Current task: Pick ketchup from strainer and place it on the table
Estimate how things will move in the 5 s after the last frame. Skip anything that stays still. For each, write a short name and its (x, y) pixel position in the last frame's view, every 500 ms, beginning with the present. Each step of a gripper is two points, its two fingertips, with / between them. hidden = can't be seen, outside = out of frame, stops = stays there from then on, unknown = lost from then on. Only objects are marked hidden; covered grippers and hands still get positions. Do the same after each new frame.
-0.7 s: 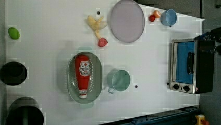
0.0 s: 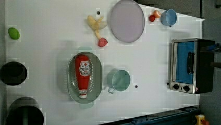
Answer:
red ketchup bottle: (83, 75) (83, 75) (83, 75) (83, 75) (83, 75) (83, 75) (87, 73) (105, 67) (132, 58) (159, 48) (175, 45)
robot gripper: (202, 49)/(211, 64) (148, 65)/(146, 78) (103, 77)/(94, 87) (87, 73)/(80, 83) (84, 72)/(75, 80) (85, 74)/(75, 78) (89, 73)/(79, 76) (106, 69)/(96, 70) (133, 59)/(123, 60) (160, 49)/(149, 50) (177, 45)/(166, 46)

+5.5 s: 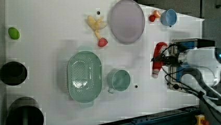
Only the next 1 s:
red ketchup bottle: (159, 59) (142, 63) (141, 63)
robot gripper: (161, 60)/(152, 60) (148, 63)/(141, 61) (154, 63)/(146, 59)

